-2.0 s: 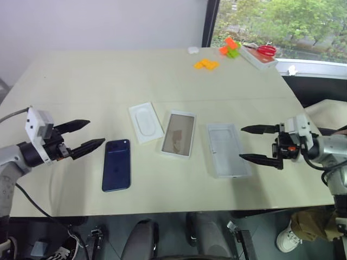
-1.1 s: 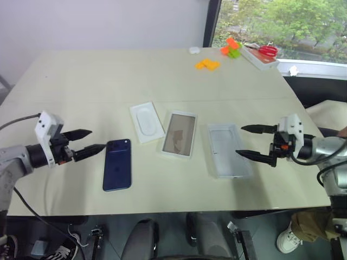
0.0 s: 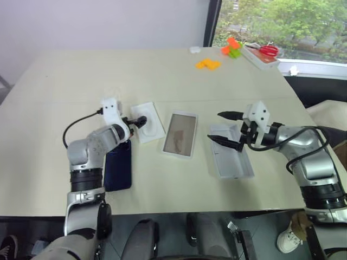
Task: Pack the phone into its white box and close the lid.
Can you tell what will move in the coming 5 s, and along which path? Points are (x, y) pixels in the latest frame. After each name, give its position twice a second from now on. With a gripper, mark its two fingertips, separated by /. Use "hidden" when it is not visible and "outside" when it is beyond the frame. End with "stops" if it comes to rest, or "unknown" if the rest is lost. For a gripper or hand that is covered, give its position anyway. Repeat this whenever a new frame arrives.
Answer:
white insert tray: (147, 122) (149, 122) (149, 119) (156, 118) (177, 129) (185, 133) (182, 132) (183, 134) (176, 132) stops
left gripper: (142, 122)/(146, 119) (143, 128)/(149, 120) (140, 123)/(141, 121) (147, 121)/(148, 120) (167, 130)/(169, 128) (175, 132)/(177, 131) (172, 134)/(174, 132) (175, 135)/(178, 133) (173, 135)/(181, 129) (171, 134)/(184, 126) (171, 133)/(181, 128)
right gripper: (217, 114)/(207, 135) (217, 113)/(207, 134) (218, 114)/(208, 136) (221, 118)/(213, 141) (226, 120)/(219, 145) (226, 119)/(218, 144) (226, 119)/(218, 144) (224, 119)/(217, 144) (224, 119)/(216, 144) stops

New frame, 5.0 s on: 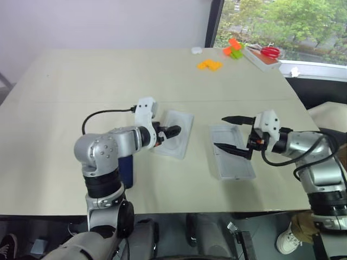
white insert tray: (174, 134) (174, 134) (174, 134) (174, 134) (174, 134) (182, 134) stops
white box base with brown interior: (174, 135) (174, 135) (174, 135) (174, 135) (174, 135) (182, 135) stops
left gripper: (171, 133)/(181, 128) (169, 125)/(172, 123) (166, 136)/(168, 134) (150, 130)/(152, 128) (152, 142)/(154, 141) (163, 142)/(164, 141) (151, 135)/(153, 133) (125, 136)/(127, 134) (96, 146)/(98, 145) (95, 145)/(98, 143) (104, 160)/(107, 158)
right gripper: (221, 119)/(214, 144) (210, 115)/(204, 131) (207, 114)/(202, 127) (207, 114)/(202, 127) (207, 113)/(201, 126) (206, 113)/(201, 126) (203, 113)/(198, 126) (190, 112)/(184, 128) (173, 124)/(172, 128) (169, 127)/(170, 128) (163, 142)/(163, 144)

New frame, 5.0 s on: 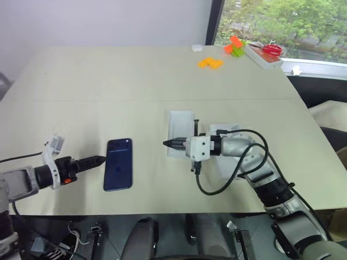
dark blue phone: (118, 165) (123, 162) (132, 166) (132, 169) (131, 169) (130, 169) (131, 167) (123, 153) (170, 121) (175, 128) (181, 133)
left gripper: (104, 160)/(107, 158) (117, 155)/(125, 151) (122, 159)/(132, 154) (122, 165)/(130, 162) (124, 166)/(133, 163) (131, 170)/(141, 168) (133, 170)/(135, 168) (125, 155)/(127, 153) (169, 125)/(171, 122) (172, 132)/(175, 129) (178, 135)/(180, 134)
right gripper: (163, 142)/(163, 144) (151, 153)/(152, 154) (149, 164)/(149, 165) (147, 166)/(147, 167) (146, 165)/(147, 166) (145, 164)/(146, 166) (146, 164)/(147, 165) (150, 142)/(151, 159) (209, 133)/(206, 158) (214, 130)/(209, 154) (212, 129)/(207, 154)

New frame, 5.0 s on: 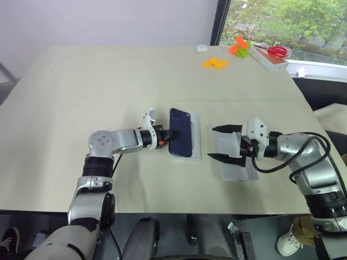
left gripper: (178, 135)/(180, 134) (179, 133)/(191, 126) (179, 132)/(192, 125) (173, 128)/(185, 122) (161, 123)/(167, 121) (150, 114)/(157, 118) (140, 113)/(152, 127) (139, 122)/(149, 134) (141, 126)/(151, 137) (143, 124)/(153, 135) (145, 122)/(156, 133)
right gripper: (212, 129)/(207, 154) (209, 127)/(204, 153) (207, 128)/(202, 153) (204, 127)/(199, 152) (205, 123)/(199, 147) (212, 121)/(200, 139) (218, 124)/(200, 134) (219, 116)/(201, 124) (225, 108)/(208, 119) (230, 119)/(216, 135) (222, 128)/(203, 134)

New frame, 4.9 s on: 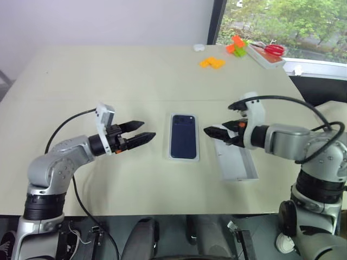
white box lid with phone picture: (230, 151) (230, 151) (230, 149) (230, 144) (188, 86) (172, 101) (156, 115) (155, 125) (161, 126) stops
left gripper: (145, 122)/(156, 133) (145, 122)/(157, 133) (145, 121)/(157, 132) (144, 121)/(156, 133) (136, 114)/(148, 125) (132, 111)/(143, 119) (127, 110)/(140, 118) (128, 115)/(141, 124) (138, 124)/(145, 128) (152, 130)/(154, 131) (156, 130)/(158, 131)
right gripper: (222, 124)/(203, 129) (223, 144)/(204, 151) (224, 149)/(207, 152) (219, 146)/(216, 147) (182, 86)/(179, 83) (170, 95)/(168, 92) (155, 107)/(153, 105) (155, 117)/(153, 115) (161, 119)/(159, 116) (166, 119)/(165, 116) (170, 119)/(166, 112)

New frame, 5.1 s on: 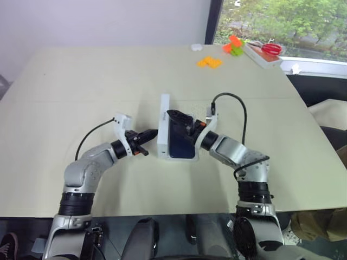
white box lid with phone picture: (164, 126) (168, 127) (172, 130) (170, 130) (172, 131) (177, 130) (182, 129) (184, 132) stops
left gripper: (157, 130)/(159, 131) (160, 129)/(162, 131) (173, 133)/(175, 134) (150, 120)/(153, 121) (143, 129)/(144, 130) (159, 131)/(161, 132) (164, 133)/(166, 134) (167, 133)/(168, 134) (167, 138)/(169, 140) (166, 143)/(168, 144) (169, 146)/(170, 147)
right gripper: (170, 120)/(166, 111) (205, 116)/(201, 112) (209, 125)/(207, 123) (210, 117)/(204, 121) (198, 127)/(196, 128) (197, 127)/(196, 128) (198, 129)/(197, 131) (201, 133)/(200, 134) (202, 136)/(201, 137) (202, 139)/(201, 140) (203, 140)/(202, 141)

